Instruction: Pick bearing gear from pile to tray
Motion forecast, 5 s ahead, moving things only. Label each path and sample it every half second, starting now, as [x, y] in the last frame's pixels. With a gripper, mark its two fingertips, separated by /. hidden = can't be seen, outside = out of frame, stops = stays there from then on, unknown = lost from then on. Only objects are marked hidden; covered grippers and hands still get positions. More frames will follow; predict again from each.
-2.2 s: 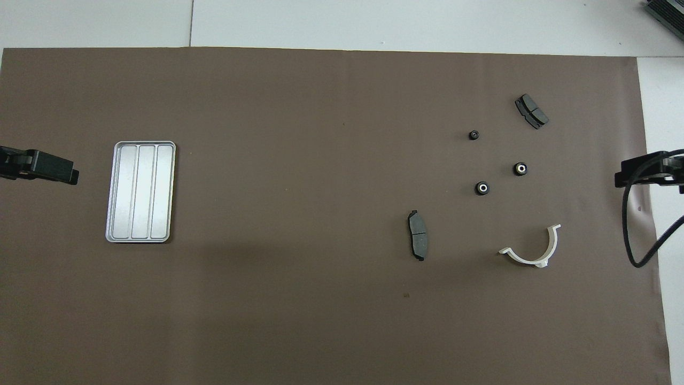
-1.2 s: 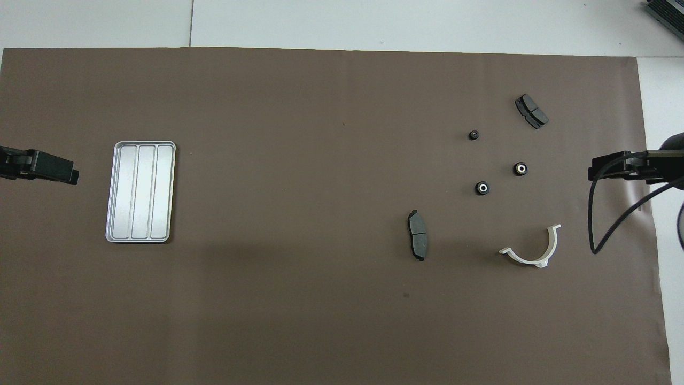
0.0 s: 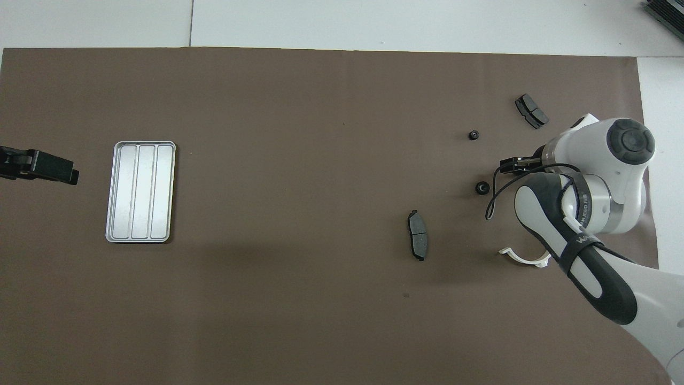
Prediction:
black bearing gear: [519, 169] [519, 169] [519, 169] hidden hidden hidden hidden [323, 165] stops
robot's left gripper: [70, 177]/[12, 172] [70, 177]/[12, 172] [70, 177]/[12, 172] [70, 177]/[12, 172] [70, 177]/[12, 172] [70, 177]/[12, 172] [70, 177]/[12, 172] [70, 177]/[12, 172] [96, 164]/[38, 156] [204, 159]/[154, 144] [287, 160]/[244, 151]
robot's right gripper: [543, 168]/[506, 169] [536, 169]/[510, 170] [532, 169]/[513, 170] [527, 167]/[514, 168] [484, 143]/[469, 141] [388, 153]/[374, 149] [333, 162]/[319, 158] [354, 158]/[323, 149] [453, 130]/[412, 121] [522, 153]/[484, 162] [504, 182]/[470, 192]

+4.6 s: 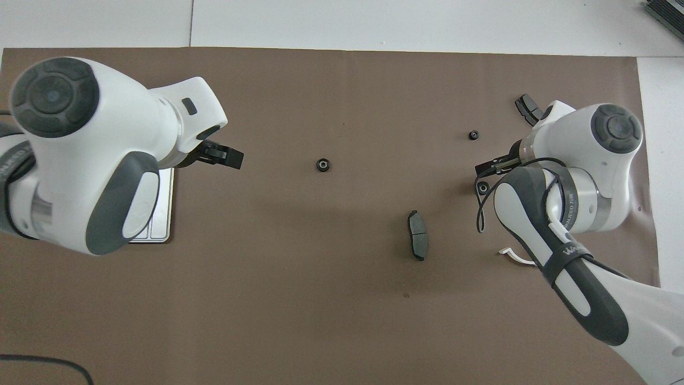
black bearing gear: [323, 165] [323, 165] [323, 165] hidden hidden hidden hidden [192, 168] [140, 186] [130, 204] [131, 212]
black bearing gear: [482, 188] [482, 188] [482, 188] [482, 182] [484, 173] [484, 162] [477, 158] hidden hidden hidden [331, 153]
robot's left gripper: [234, 158]/[186, 144] [305, 153]/[263, 146] [335, 152]/[297, 149] [341, 161]/[306, 158] [337, 161]/[307, 158] [326, 161]/[313, 160] [292, 157]/[278, 156] [191, 165]/[175, 163] [145, 179]/[130, 177] [137, 200]/[123, 200] [138, 207]/[115, 206]
robot's right gripper: [517, 162]/[481, 172] [503, 184]/[470, 195] [494, 192]/[475, 197] [489, 192]/[478, 195] [491, 178]/[479, 179] [490, 173]/[478, 174] [473, 163]/[460, 161] [408, 146]/[396, 141] [348, 156]/[337, 152] [341, 157]/[316, 148] [413, 131]/[376, 121]

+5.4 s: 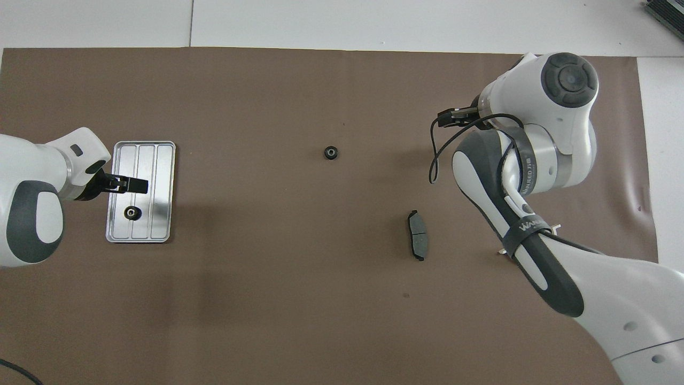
black bearing gear: [331, 153] [331, 153] [331, 153] [331, 153] [331, 153] hidden hidden hidden [164, 153] [137, 157] [130, 160]
robot's left gripper: [143, 185]/[102, 182] [215, 155]/[173, 149] [296, 136]/[257, 134] [325, 135]/[288, 134] [344, 150]/[309, 149] [344, 151]/[320, 150] [330, 150]/[316, 149] [282, 149]/[268, 149] [195, 151]/[179, 152] [141, 150]/[125, 150] [135, 157]/[121, 157]
robot's right gripper: [487, 119]/[447, 122] [497, 125]/[462, 135] [485, 132]/[466, 138] [482, 136]/[467, 140] [476, 136]/[468, 138] [486, 129]/[476, 129] [485, 133]/[475, 132] [440, 137]/[429, 135] [362, 150]/[353, 147] [336, 143]/[327, 140] [348, 148]/[319, 139]

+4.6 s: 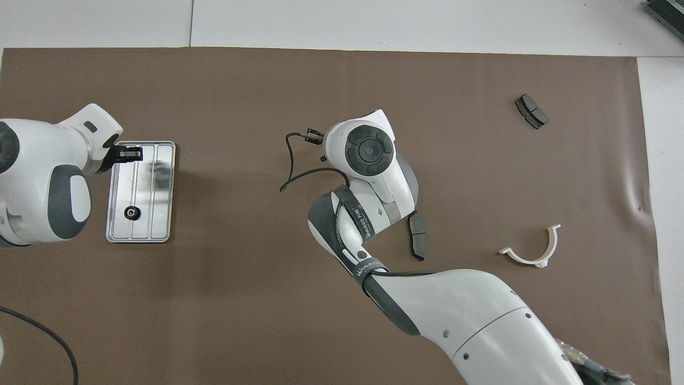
robot's left gripper: [136, 153]/[121, 153] [136, 158]/[121, 159] [146, 149]/[112, 149] [200, 132]/[159, 130] [286, 134]/[245, 135] [319, 122]/[279, 125] [326, 124]/[287, 126] [343, 138]/[308, 140] [352, 143]/[324, 145] [347, 142]/[327, 143] [332, 136]/[323, 137]
robot's right gripper: [336, 144]/[326, 141] [361, 142]/[326, 131] [474, 113]/[431, 105] [564, 126]/[518, 121] [646, 168]/[592, 162] [668, 186]/[610, 180] [673, 185]/[612, 181] stops

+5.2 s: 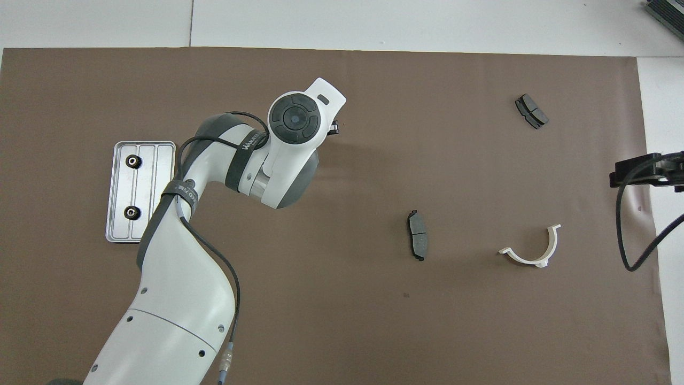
robot's left gripper: [312, 131]/[303, 132] [250, 147]/[241, 147] [164, 166]/[154, 167] [145, 177]/[135, 178] [149, 180]/[140, 181] [161, 176]/[129, 180] [142, 167]/[99, 165] [94, 152]/[42, 147] [66, 156]/[12, 150] [72, 175]/[18, 168] [66, 172]/[9, 163]

